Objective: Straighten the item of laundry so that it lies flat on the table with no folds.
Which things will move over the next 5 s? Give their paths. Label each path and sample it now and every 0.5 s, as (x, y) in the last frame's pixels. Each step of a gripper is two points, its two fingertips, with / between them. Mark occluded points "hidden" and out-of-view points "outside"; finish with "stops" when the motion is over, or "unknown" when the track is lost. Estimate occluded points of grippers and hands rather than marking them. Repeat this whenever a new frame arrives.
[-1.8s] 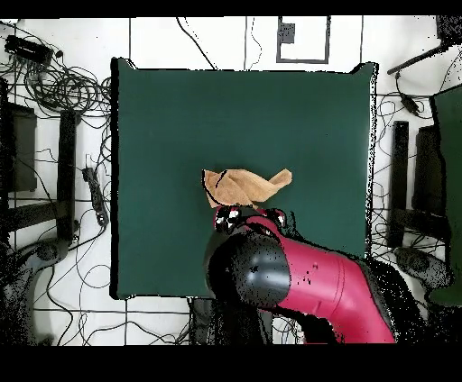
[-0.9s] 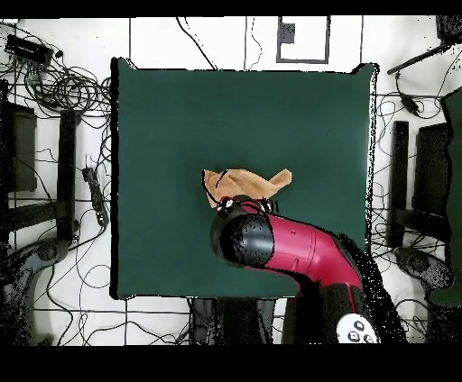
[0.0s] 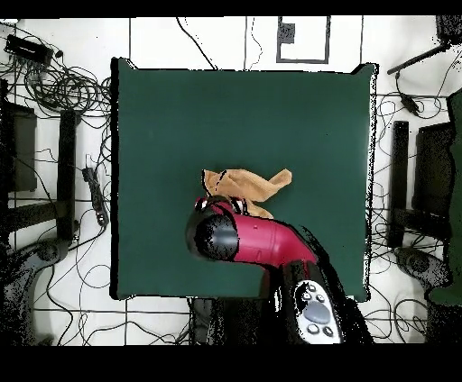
gripper: (212, 199)/(227, 199) (201, 208)/(215, 207) (201, 212)/(215, 211) (203, 203)/(218, 202) (203, 187)/(219, 187) (197, 183)/(213, 183) (187, 173)/(202, 173) (191, 160)/(206, 160) (195, 162)/(210, 162) (193, 173)/(208, 174) (192, 185)/(205, 186)

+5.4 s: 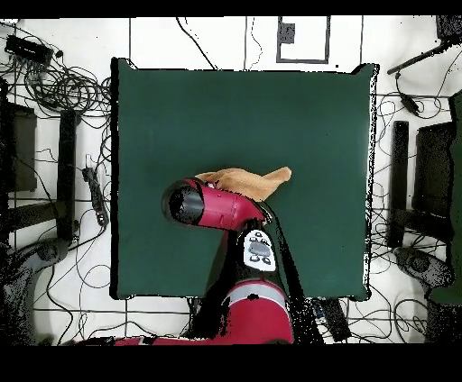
tan cloth: (239, 193) (238, 193) (232, 194) (216, 195) (207, 198) stops
gripper: (192, 186)/(206, 187) (202, 187)/(202, 187) (192, 188)/(192, 188) (167, 196)/(167, 196) (159, 204)/(159, 204) (159, 201)/(159, 201) (159, 200)/(159, 200) (149, 199)/(163, 205) (153, 196)/(166, 202) (183, 178)/(196, 185) (197, 160)/(211, 168)

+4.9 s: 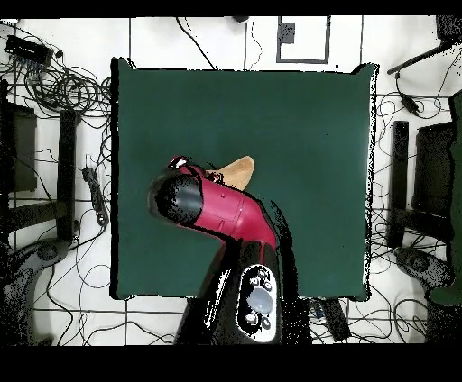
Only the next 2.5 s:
gripper: (194, 163)/(208, 171) (205, 146)/(219, 154) (204, 148)/(217, 157) (199, 159)/(213, 167) (225, 158)/(238, 167) (238, 157)/(250, 166)

